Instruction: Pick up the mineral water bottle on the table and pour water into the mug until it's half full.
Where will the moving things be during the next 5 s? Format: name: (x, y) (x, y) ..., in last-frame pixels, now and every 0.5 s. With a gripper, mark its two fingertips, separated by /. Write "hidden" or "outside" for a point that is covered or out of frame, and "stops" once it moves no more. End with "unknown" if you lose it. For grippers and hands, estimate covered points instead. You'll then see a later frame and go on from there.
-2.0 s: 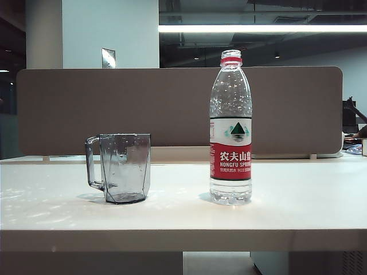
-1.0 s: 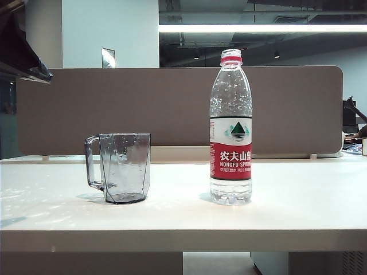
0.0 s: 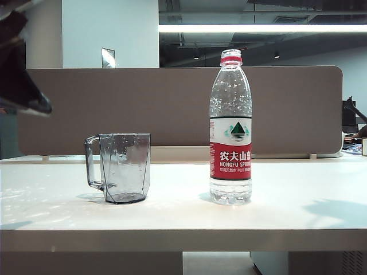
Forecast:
clear water bottle with red label: (231, 128) (231, 128) (231, 128) (231, 128) (231, 128) (225, 128) (220, 128) (223, 125) (217, 115) (216, 121) (210, 117)
robot's left gripper: (48, 111)/(48, 111) (49, 121)/(49, 121) stops
robot's right gripper: outside (321, 54)/(329, 57) (342, 124)/(352, 128) (284, 136)/(302, 138) (221, 146)/(261, 150) (198, 145)/(238, 148) (198, 153)/(224, 154) (209, 154)/(229, 150) (217, 145)/(231, 132) (229, 144)/(233, 124) (226, 136)/(226, 117)

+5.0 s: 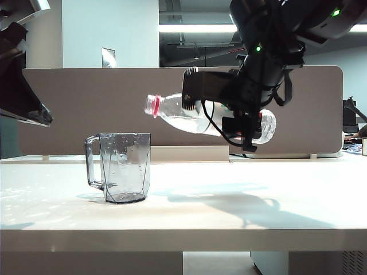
clear water bottle with red label: (210, 117) (205, 109) (204, 95) (205, 93) (204, 93) (198, 90) (186, 88) (203, 108) (199, 124) (198, 127) (197, 128)
robot's right gripper: (226, 136)/(226, 117) (222, 126)/(219, 107) (221, 107)/(216, 88) (223, 105)/(217, 87) (223, 104)/(217, 86) (204, 112)/(208, 96) (180, 118)/(197, 111) (185, 140)/(204, 141) (181, 151)/(201, 152) (176, 155)/(204, 156) (179, 167)/(217, 167)

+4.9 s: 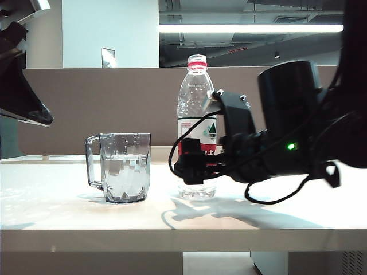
robot's left gripper: (49, 121)/(49, 121) (49, 121)/(49, 121) (49, 121)/(49, 121) (49, 121)/(49, 121) (49, 121)/(49, 121) (49, 121)/(49, 121) (49, 121)/(49, 121) (48, 120)/(48, 120) outside outside outside
robot's right gripper: (176, 168)/(213, 169) (214, 149)/(249, 152) (277, 138)/(286, 139) (312, 156)/(313, 156) outside outside outside stops

